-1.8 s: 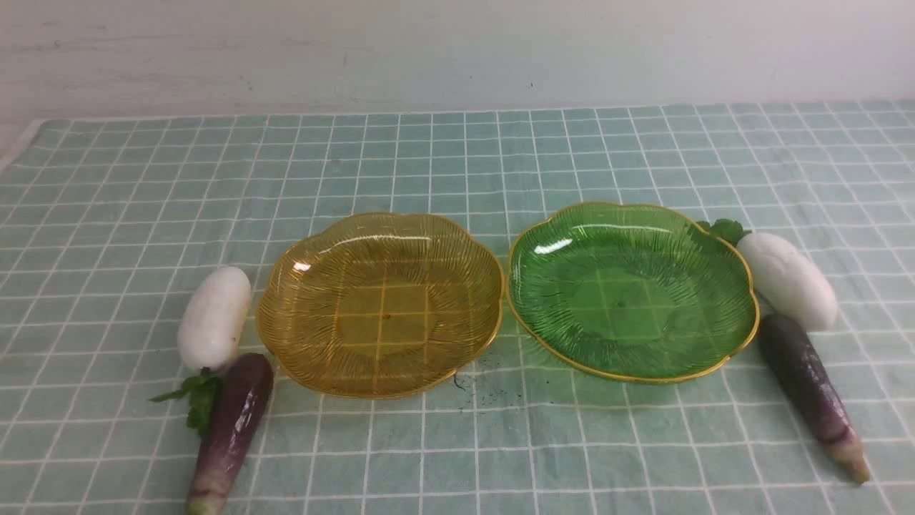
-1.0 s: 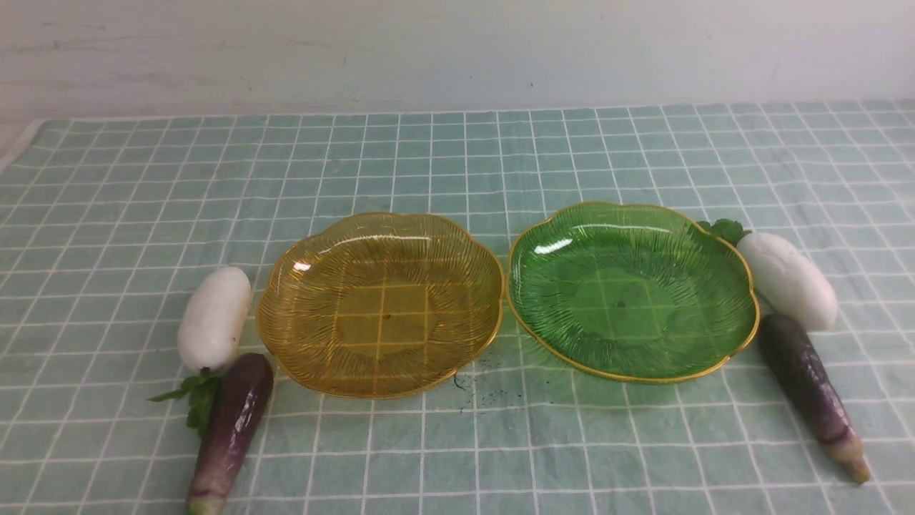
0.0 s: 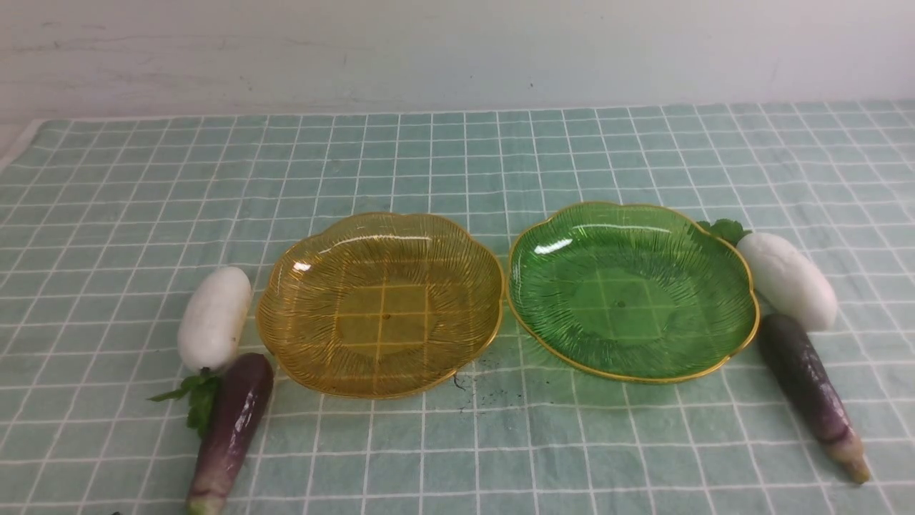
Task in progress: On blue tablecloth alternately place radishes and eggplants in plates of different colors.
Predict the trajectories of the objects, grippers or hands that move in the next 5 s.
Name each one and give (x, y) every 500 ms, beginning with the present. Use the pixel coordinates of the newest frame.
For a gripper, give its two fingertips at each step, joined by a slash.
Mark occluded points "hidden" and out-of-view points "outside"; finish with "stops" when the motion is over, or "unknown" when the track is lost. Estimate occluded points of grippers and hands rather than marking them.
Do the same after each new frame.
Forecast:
white radish with green leaves: (786, 279) (786, 279) (786, 279) (786, 279) (786, 279) (786, 279) (787, 279) (799, 272) (845, 216) (719, 276) (686, 308)
robot's right gripper: outside outside outside (872, 347)/(898, 348) (781, 274)/(849, 263) (757, 272)/(817, 255) (776, 275)/(838, 256) (775, 289)/(833, 272) (831, 225)/(889, 208) (685, 286)/(732, 273) (676, 311)/(731, 294)

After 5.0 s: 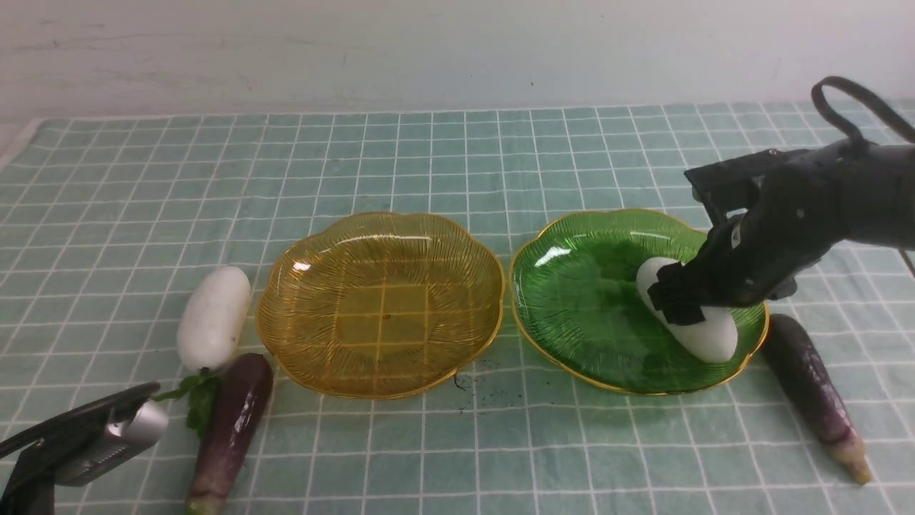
purple eggplant with tan stem: (812, 392) (812, 392) (812, 392) (814, 396) (831, 382) (768, 269) (560, 229) (433, 311) (365, 359) (407, 336) (419, 323)
robot's left gripper: outside outside outside outside outside outside outside outside (150, 489)/(169, 484) (135, 432)/(183, 418) (178, 440)/(223, 426)
robot's right gripper: (676, 311)/(731, 294) (795, 297)/(835, 277) (830, 394)/(833, 393) (801, 417)/(847, 400) (850, 443)/(880, 430) (829, 305)/(867, 301) (499, 279)/(525, 275) (455, 313)/(504, 302) (554, 258)/(592, 249) (777, 260)/(777, 260) (880, 418)/(880, 418)

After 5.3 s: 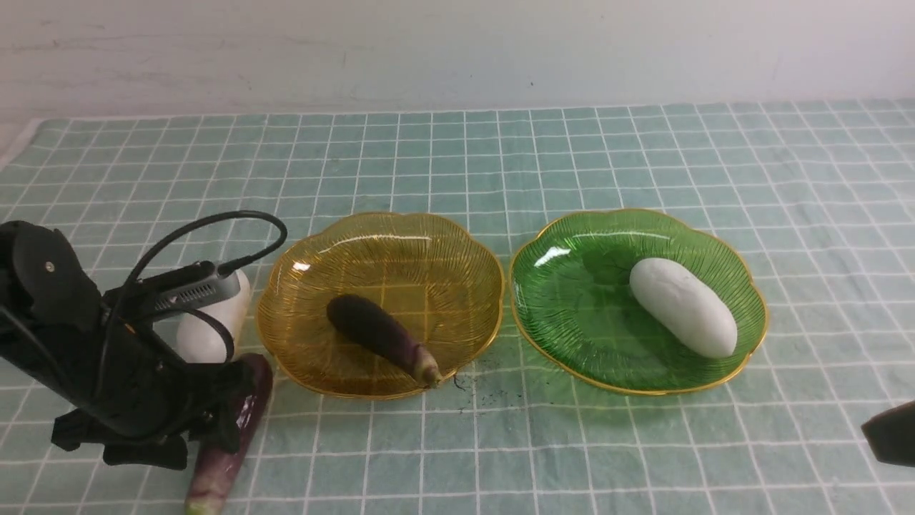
purple eggplant with tan stem: (382, 338) (389, 330) (400, 324) (390, 329) (404, 320) (395, 323) stops
purple eggplant with green stem: (230, 432) (204, 402) (240, 326) (337, 298) (348, 326) (335, 329) stops
white radish with green leaves: (213, 320) (210, 320) (209, 322) (209, 322) (209, 322) (208, 322) (201, 324) (187, 325) (204, 333) (201, 333) (193, 332)
robot's left gripper: (189, 455)/(233, 442) (200, 478)/(234, 468) (219, 310)/(253, 300) (329, 334)/(360, 324) (317, 310)/(370, 296) (182, 279)/(229, 279) (171, 320)/(216, 325) (158, 320)/(201, 327) (253, 245)/(253, 245) (163, 271)/(182, 272) (170, 341)/(226, 346)
robot's right gripper: (880, 438)/(880, 438) (880, 438)/(880, 438) (881, 437)/(881, 437) (878, 425)/(878, 425) (878, 425)/(878, 425) (877, 419)/(877, 419) (876, 417)/(876, 417) (876, 413)/(876, 413) stops

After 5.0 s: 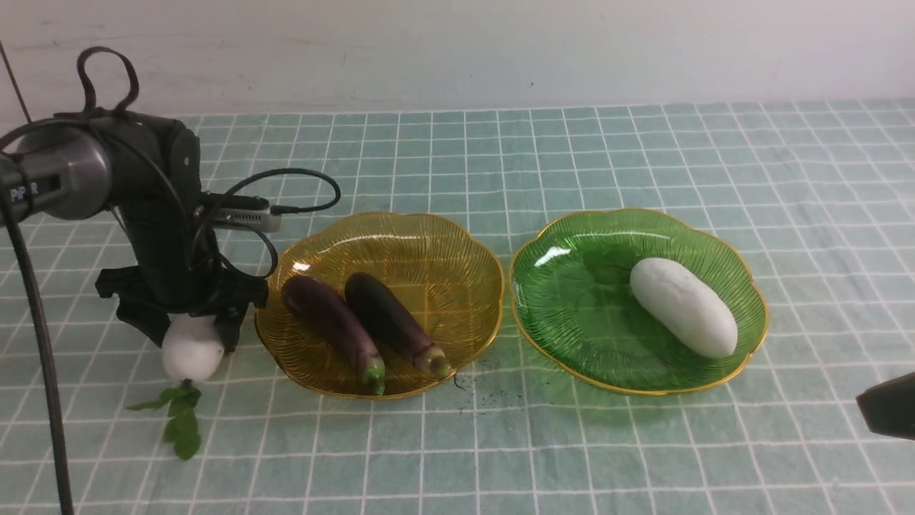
white radish with green leaves: (197, 332) (220, 290) (431, 219) (594, 271) (612, 313) (618, 317) stops
robot's left gripper: (170, 337)/(227, 342) (112, 271)/(165, 280) (477, 228)/(521, 213) (579, 287)/(623, 274) (578, 276)/(625, 262) (555, 272)/(580, 265) (557, 282)/(557, 282) (470, 203)/(470, 203) (444, 207)/(444, 207) (365, 146)/(365, 146) (245, 199)/(245, 199)
robot's right gripper: (873, 409)/(873, 409) (872, 403)/(872, 403) (869, 387)/(869, 387) (870, 389)/(870, 389) outside outside outside outside outside outside outside

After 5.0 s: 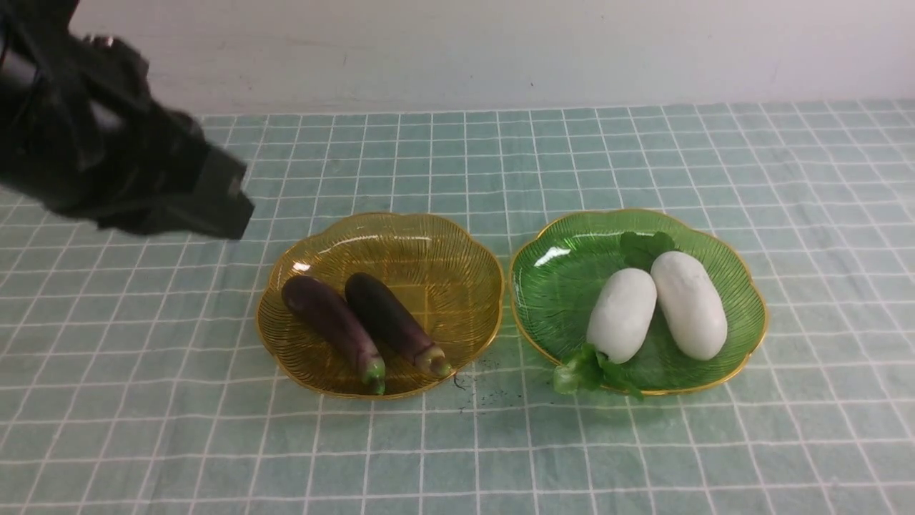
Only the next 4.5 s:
robot's left gripper: (237, 216)/(237, 216) outside (27, 358)/(27, 358) (40, 377)/(40, 377) (51, 449)/(51, 449) outside stops

